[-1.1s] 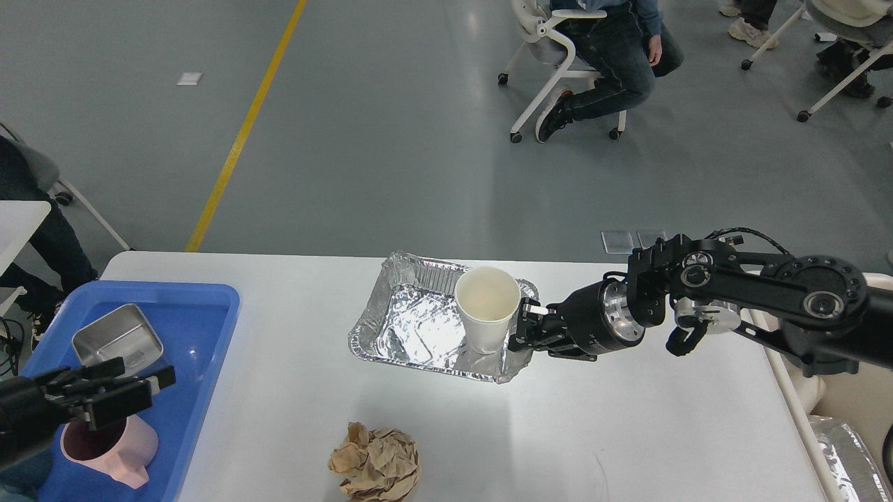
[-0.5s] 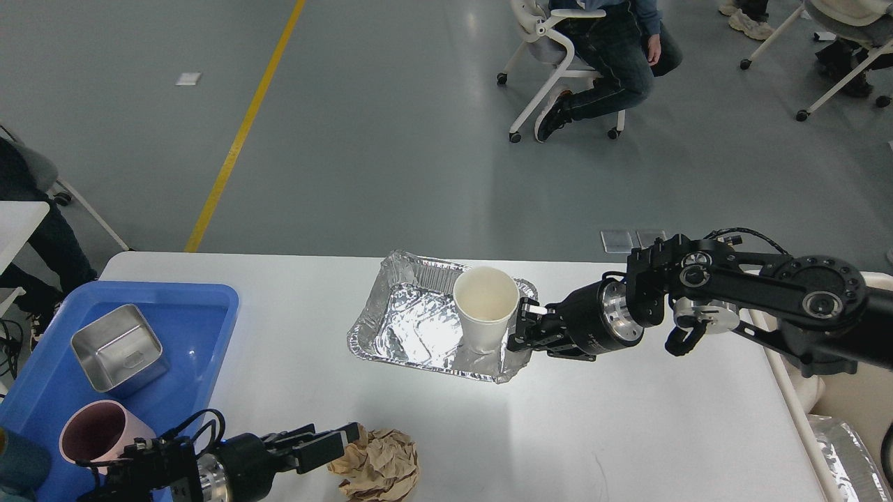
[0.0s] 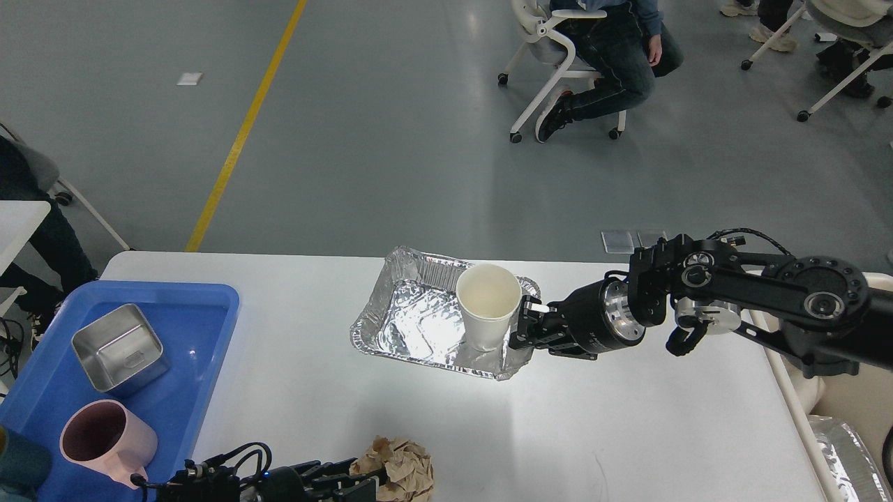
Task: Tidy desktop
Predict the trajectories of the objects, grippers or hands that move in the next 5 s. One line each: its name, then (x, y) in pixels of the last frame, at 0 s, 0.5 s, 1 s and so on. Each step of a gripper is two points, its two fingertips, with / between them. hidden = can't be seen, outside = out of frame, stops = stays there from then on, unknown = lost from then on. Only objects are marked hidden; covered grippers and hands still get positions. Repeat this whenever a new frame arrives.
aluminium foil tray: (442, 314) (442, 314) (444, 313) (443, 314) (439, 315) (437, 312) (438, 311) (442, 311) (470, 287) (582, 244) (789, 269)
white paper cup: (488, 303) (487, 303) (488, 301) (487, 305) (482, 305) (480, 301) (484, 296) (486, 296) (514, 282) (632, 251) (831, 280)
crumpled brown paper: (395, 471) (403, 473) (338, 469) (268, 369) (250, 204) (318, 219) (415, 272) (420, 302) (453, 280) (575, 227) (788, 248)
robot's left gripper: (381, 462)/(372, 460) (387, 469)/(387, 469) (332, 455)/(332, 455) (251, 342)/(251, 342) (218, 146)/(218, 146) (299, 180)/(299, 180) (413, 245)/(378, 238) (410, 250)/(371, 241) (354, 150)/(326, 170) (217, 147)/(253, 202) (238, 183)/(280, 229)
robot's right gripper: (507, 341)/(507, 341) (506, 339)/(506, 339) (507, 339)/(507, 339) (507, 340)/(507, 340) (503, 341)/(503, 341) (501, 337)/(501, 337) (504, 332)/(504, 332) (506, 334)/(506, 334) (518, 325)/(518, 325) (623, 280)/(623, 280) (817, 318)/(817, 318)

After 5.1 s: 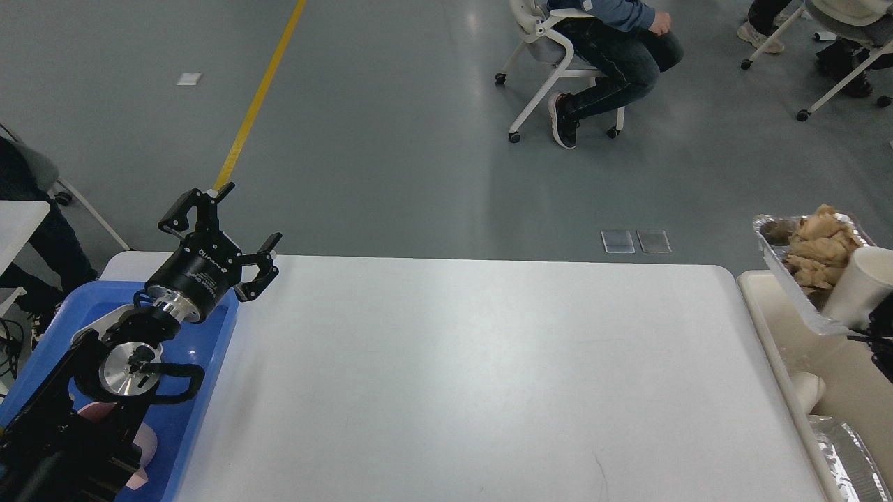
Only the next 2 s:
aluminium foil tray: (822, 273) (848, 357) (836, 440) (829, 434) (829, 434)
white paper cup: (862, 284) (877, 390) (861, 491) (855, 487) hidden
crumpled brown paper: (822, 251) (845, 349) (831, 449) (825, 443) hidden
robot's left gripper: (237, 186)/(278, 232) (234, 193)/(275, 238) (229, 194)/(269, 239) (218, 205)/(259, 249) (174, 223)/(222, 263)
robot's right gripper: (845, 329)/(845, 329) outside outside (797, 226)/(763, 273) (672, 204)/(618, 236)

